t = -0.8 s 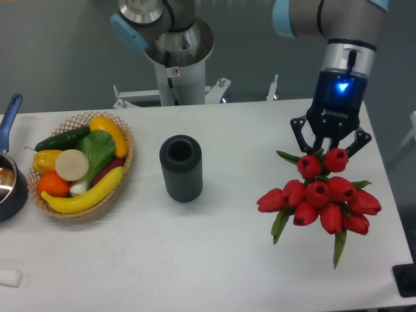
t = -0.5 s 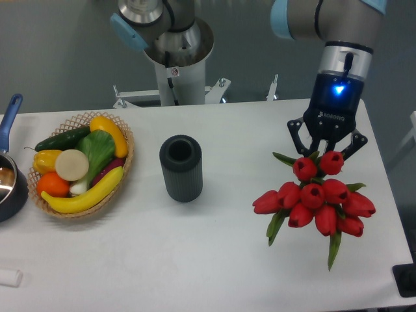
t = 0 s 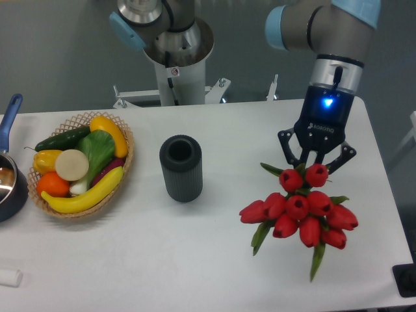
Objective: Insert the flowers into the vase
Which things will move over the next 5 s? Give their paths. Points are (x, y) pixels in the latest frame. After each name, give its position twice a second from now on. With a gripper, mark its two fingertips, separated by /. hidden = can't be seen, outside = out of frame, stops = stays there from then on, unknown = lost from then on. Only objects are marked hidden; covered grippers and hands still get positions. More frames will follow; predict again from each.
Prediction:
red tulip bouquet: (300, 214) (255, 211) (214, 164) (173, 118) (148, 92) (155, 99) (158, 111) (164, 125) (165, 133) (164, 135) (164, 138)
gripper: (307, 192)/(298, 189) (271, 200)/(262, 196) (218, 173)/(210, 167) (181, 132)/(173, 126) (164, 120)/(157, 115) (172, 126)/(164, 120) (173, 132)/(165, 127) (177, 146)/(170, 140) (177, 150)/(171, 144) stops

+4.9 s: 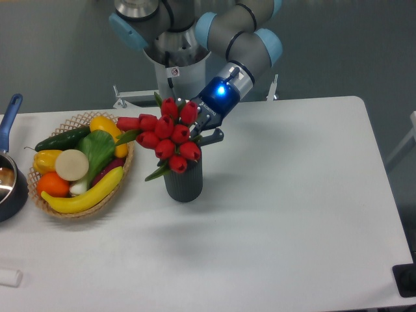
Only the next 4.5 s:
red tulip bouquet: (164, 136) (167, 144) (170, 151) (173, 159) (179, 151) (188, 146) stops
gripper: (176, 152)/(169, 146) (178, 154)/(169, 146) (183, 155)/(168, 143) (187, 156)/(168, 140) (202, 157)/(171, 134) (215, 150)/(183, 131) (264, 131)/(228, 122) (333, 101)/(292, 96) (367, 70)/(327, 55) (381, 63)/(341, 48)

